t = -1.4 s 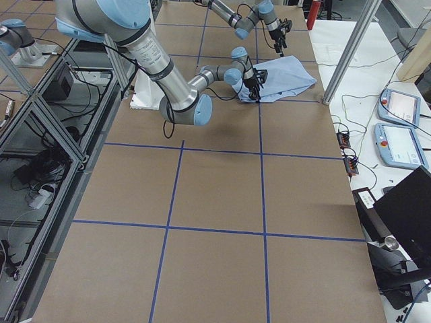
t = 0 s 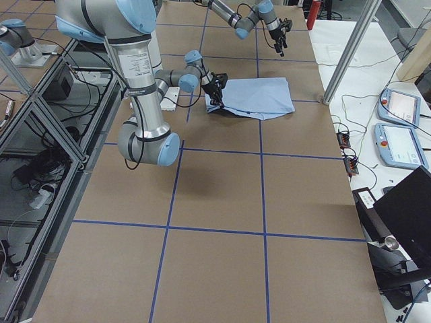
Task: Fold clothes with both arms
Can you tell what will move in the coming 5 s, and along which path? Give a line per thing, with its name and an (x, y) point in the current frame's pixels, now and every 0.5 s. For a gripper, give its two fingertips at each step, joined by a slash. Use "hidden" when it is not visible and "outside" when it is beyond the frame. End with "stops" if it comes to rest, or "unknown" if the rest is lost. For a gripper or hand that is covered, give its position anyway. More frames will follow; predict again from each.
robot's right gripper: (224, 107)/(224, 107) (216, 107)/(215, 111) (213, 101)/(214, 110) (203, 104)/(206, 110) (202, 105)/(204, 109) (204, 105)/(205, 107) (207, 104)/(208, 105) stops

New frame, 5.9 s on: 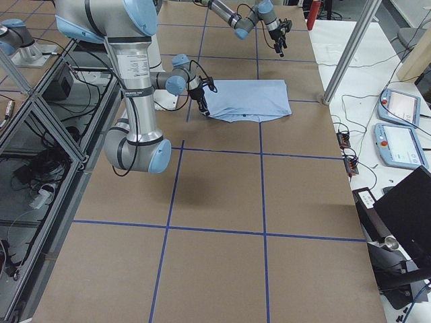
robot's left gripper: (286, 49)/(282, 57) (286, 49)/(282, 57) (285, 50)/(282, 57) (263, 57)/(262, 62) (230, 63)/(231, 64) (209, 75)/(211, 76) (201, 80)/(204, 81) (201, 81)/(203, 83) stops
robot's right gripper: (209, 115)/(209, 115) (200, 120)/(200, 120) (201, 112)/(200, 115) (211, 91)/(207, 104) (222, 89)/(215, 104) (226, 93)/(218, 107) stops

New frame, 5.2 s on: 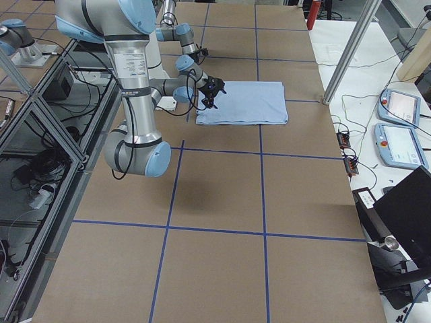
light blue shirt: (242, 103) (242, 103) (242, 103) (242, 103) (242, 103) (242, 103) (242, 103) (242, 102) (242, 102) (234, 96) (233, 98)
robot's left gripper: (200, 85)/(201, 85) (200, 85)/(201, 85) (200, 85)/(200, 85) (200, 85)/(200, 85) (200, 85)/(200, 85) (200, 85)/(200, 85) (200, 85)/(200, 85) (200, 84)/(200, 84) (199, 81)/(200, 81) (194, 63)/(194, 63) (197, 55)/(197, 55)
robot's right gripper: (225, 94)/(217, 108) (221, 95)/(212, 107) (209, 105)/(201, 113) (205, 107)/(197, 115) (206, 107)/(197, 115) (207, 106)/(202, 111) (208, 107)/(201, 113) (207, 109)/(203, 112) (206, 107)/(206, 107) (200, 88)/(200, 88) (203, 85)/(202, 86)

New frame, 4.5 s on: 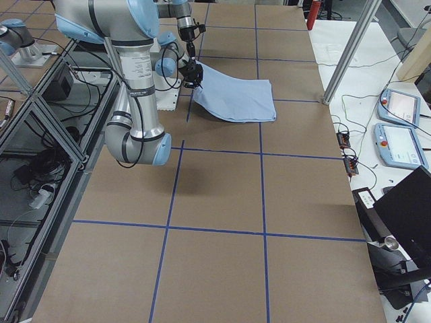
light blue shirt: (234, 96) (233, 97) (233, 98) (237, 99) (241, 101) (245, 102) (249, 103) stops
robot's left gripper: (194, 65)/(194, 65) (196, 55)/(196, 55) (219, 60)/(219, 60) (238, 68)/(238, 69) (247, 74)/(247, 74) (250, 75)/(251, 75) (251, 75)/(252, 77) (253, 70)/(253, 76) stops
robot's right gripper: (201, 89)/(201, 90) (202, 85)/(201, 85) (219, 90)/(218, 90) (236, 99)/(236, 99) (247, 104)/(247, 104) (253, 104)/(253, 105) (258, 102)/(256, 105) (255, 95)/(251, 105) (251, 102)/(249, 112) (270, 113)/(269, 121) (292, 110)/(292, 121)

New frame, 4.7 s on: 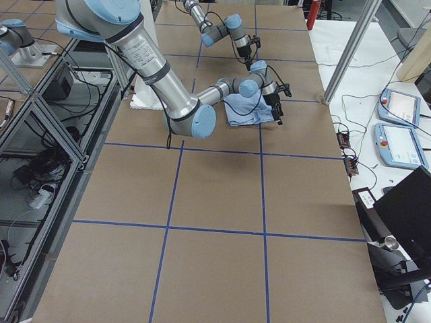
robot's left gripper: (253, 69)/(253, 76) (252, 72)/(252, 79) (253, 78)/(255, 82) (255, 83)/(257, 85) (255, 84)/(257, 87) (254, 86)/(255, 88) (256, 85)/(256, 85) (266, 77)/(266, 77) (268, 74)/(269, 75) (267, 60)/(268, 66) (267, 57)/(267, 63)
robot's right gripper: (282, 116)/(281, 124) (295, 105)/(295, 117) (295, 105)/(295, 116) (295, 105)/(294, 117) (294, 106)/(294, 117) (294, 106)/(294, 118) (294, 106)/(293, 118) (294, 106)/(293, 118) (293, 105)/(293, 117) (283, 96)/(280, 108) (269, 99)/(268, 108)

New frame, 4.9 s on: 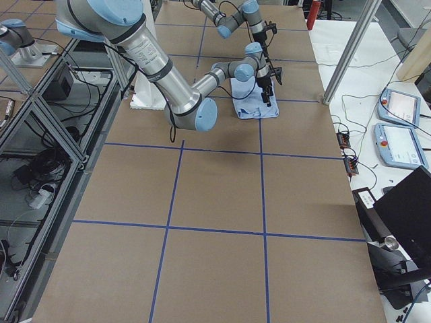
robot's left gripper: (267, 57)/(267, 63) (267, 57)/(267, 63) (267, 57)/(267, 63) (266, 57)/(267, 63) (266, 57)/(267, 62) (262, 51)/(262, 56) (261, 19)/(257, 27) outside/(253, 0) outside outside outside
robot's right gripper: (272, 97)/(270, 106) (261, 108)/(263, 115) (255, 110)/(259, 117) (265, 116)/(270, 121) (283, 122)/(289, 128) (287, 111)/(293, 122) (296, 128)/(305, 142) (283, 174)/(293, 194) (251, 209)/(259, 230) (242, 207)/(250, 229) (241, 203)/(249, 225)

